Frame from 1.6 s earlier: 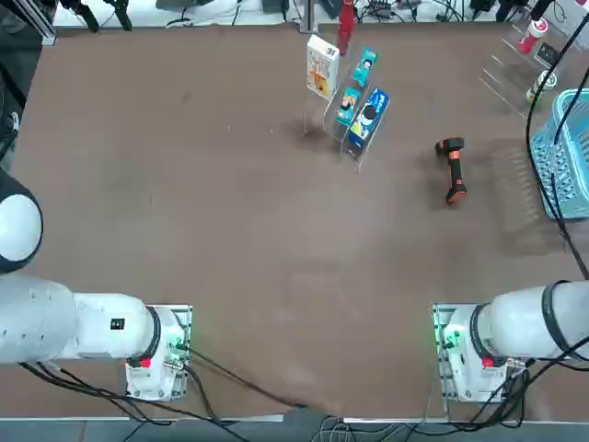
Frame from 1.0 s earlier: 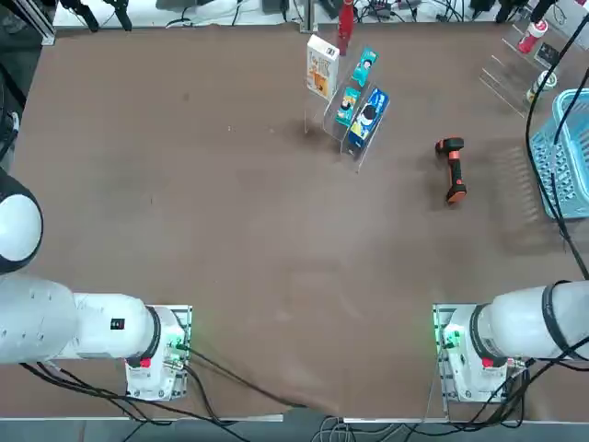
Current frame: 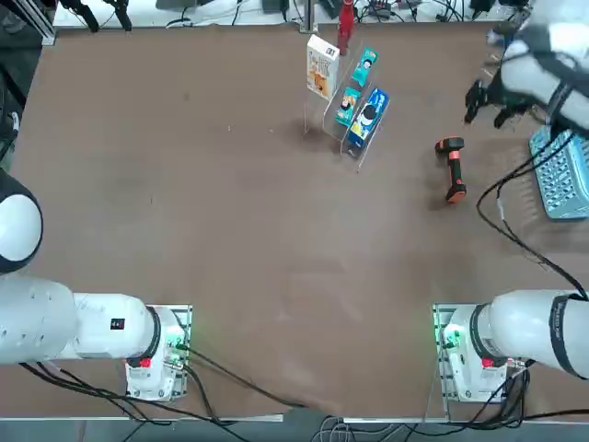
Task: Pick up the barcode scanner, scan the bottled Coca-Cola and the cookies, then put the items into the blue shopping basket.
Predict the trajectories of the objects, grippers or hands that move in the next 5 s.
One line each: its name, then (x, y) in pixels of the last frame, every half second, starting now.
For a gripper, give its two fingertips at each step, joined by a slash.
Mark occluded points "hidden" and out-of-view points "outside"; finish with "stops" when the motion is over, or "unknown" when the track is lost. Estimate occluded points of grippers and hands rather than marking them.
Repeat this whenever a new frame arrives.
black and orange barcode scanner: (453, 169) (453, 169) (453, 169) (453, 169) (453, 169) (454, 162) (454, 154) (456, 127) (458, 82) (433, 69) (416, 71)
right gripper: (467, 122)/(498, 126) (456, 146)/(486, 152) (450, 161)/(477, 166) (449, 165)/(469, 169) (447, 169)/(461, 171) (448, 162)/(461, 164) (448, 155)/(462, 157) (449, 130)/(463, 131) (451, 86)/(464, 87) (426, 70)/(438, 75) (412, 70)/(420, 77)

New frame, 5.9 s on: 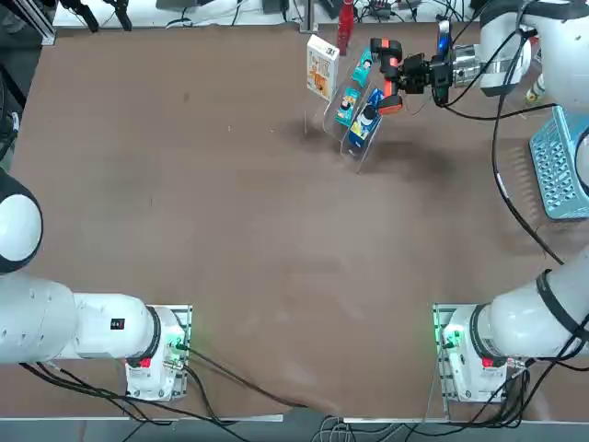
black and orange barcode scanner: (388, 75) (382, 75) (377, 76) (375, 73) (374, 68) (374, 67) (372, 67) (367, 87) (365, 109) (362, 116) (360, 117)
right gripper: (387, 71)/(389, 80) (380, 72)/(382, 82) (375, 74)/(377, 83) (373, 70)/(375, 80) (372, 67)/(374, 76) (372, 65)/(374, 74) (371, 66)/(372, 75) (366, 85)/(367, 94) (364, 109)/(364, 118) (360, 117)/(361, 126) (359, 118)/(360, 127)

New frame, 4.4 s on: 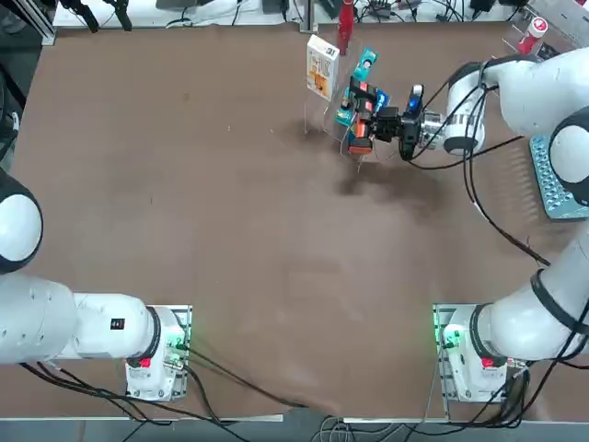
black and orange barcode scanner: (363, 116) (360, 117) (358, 117) (363, 119) (392, 122) (417, 128) (430, 139) (444, 151) (453, 161) (452, 169) (451, 177)
right gripper: (361, 117)/(362, 126) (359, 118)/(360, 127) (358, 119)/(358, 128) (364, 120)/(365, 129) (390, 120)/(394, 130) (413, 124)/(420, 133) (425, 137)/(434, 144) (437, 150)/(448, 155) (446, 162)/(458, 165) (446, 171)/(458, 173) (445, 180)/(457, 182)

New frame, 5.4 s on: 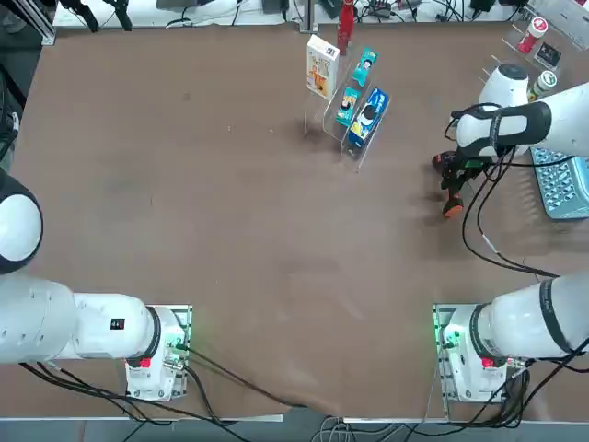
right gripper: (445, 186)/(456, 188) (449, 162)/(467, 164) (453, 137)/(477, 139) (465, 88)/(494, 89) (458, 34)/(490, 31) (410, 44)/(442, 39) (375, 50)/(405, 42) (339, 56)/(367, 45) (319, 58)/(347, 48) (316, 58)/(344, 49) (314, 59)/(342, 52)

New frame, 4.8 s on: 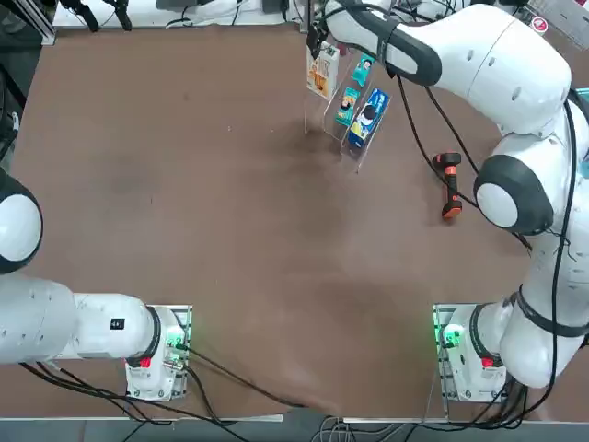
white and orange cookie box: (322, 67) (322, 67) (322, 67) (322, 67) (323, 68) (325, 68) (348, 67) (403, 72) (475, 91) (548, 113) hidden
right gripper: (314, 57)/(342, 50) (314, 61)/(341, 53) (315, 64)/(339, 57) (316, 68)/(338, 61) (318, 67)/(333, 61) (320, 64)/(334, 57) (342, 60)/(356, 51) (398, 62)/(411, 54) (472, 79)/(484, 71) (549, 102)/(559, 95) outside

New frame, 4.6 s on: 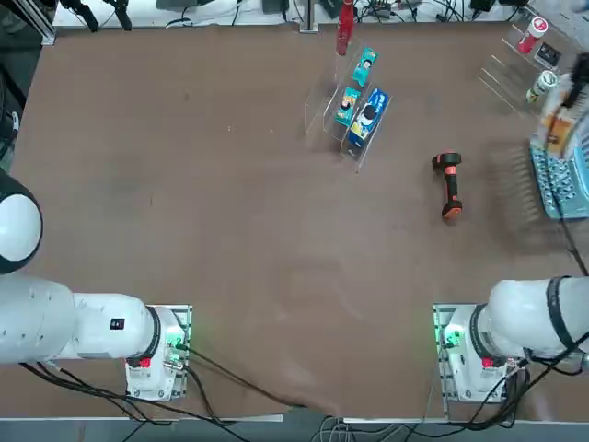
white and orange cookie box: (563, 116) hidden hidden (587, 158) (587, 171) stops
right gripper: (566, 106)/(576, 99) outside outside outside outside outside (515, 45)/(522, 37) (434, 52)/(440, 44) (397, 77)/(405, 63) (379, 85)/(389, 65) (371, 78)/(381, 61)

